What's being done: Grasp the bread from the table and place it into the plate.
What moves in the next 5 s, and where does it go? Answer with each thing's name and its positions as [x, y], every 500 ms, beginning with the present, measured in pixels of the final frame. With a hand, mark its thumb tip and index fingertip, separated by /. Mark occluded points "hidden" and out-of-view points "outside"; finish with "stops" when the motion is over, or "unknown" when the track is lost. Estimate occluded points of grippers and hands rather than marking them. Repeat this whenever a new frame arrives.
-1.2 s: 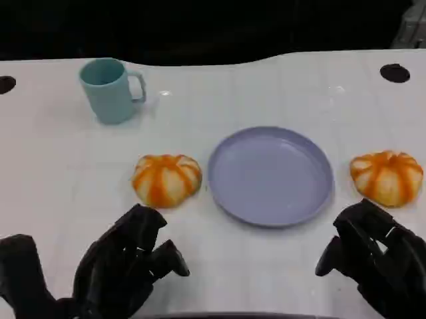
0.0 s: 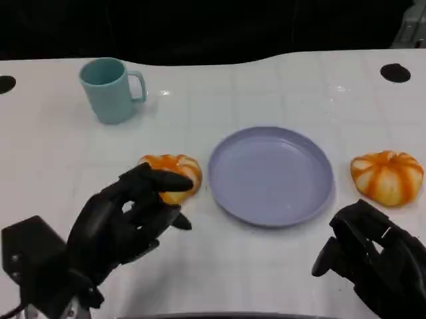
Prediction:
orange striped bread bun: [167, 181] [167, 181] [167, 181] [167, 181] [167, 181] [166, 174] [165, 166] [165, 158] [171, 117] [218, 125] [265, 132]
hand on the left: [189, 227]/[192, 184] [175, 222]/[192, 162] [160, 217]/[192, 140] [160, 212]/[189, 145] [165, 204]/[186, 147] [166, 196]/[182, 146] [165, 189]/[178, 144] [165, 182]/[173, 141] [169, 143]/[176, 104] [211, 147]/[224, 107] [253, 151]/[271, 110]
hand on the right: [315, 273]/[331, 224] [315, 272]/[331, 223] [314, 270]/[331, 221] [315, 272]/[331, 222] [316, 274]/[332, 225] [318, 277]/[334, 227] [320, 279]/[336, 229] [322, 281]/[338, 231] [322, 280]/[339, 230] [319, 281]/[335, 231] [315, 282]/[332, 232]

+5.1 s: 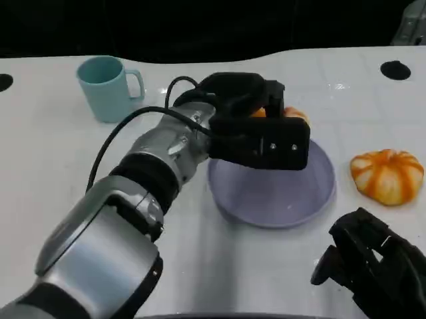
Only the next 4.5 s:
orange striped bread bun: [275, 134] [269, 152] [271, 176] [260, 176] stops
hand on the left: [261, 152]/[281, 110] [250, 170]/[273, 130] [251, 180]/[276, 129] [244, 173]/[270, 122] [242, 152]/[271, 96] [224, 183]/[230, 130] [207, 215]/[190, 164] [198, 239]/[172, 189] [194, 256]/[169, 206] [190, 274]/[167, 224]

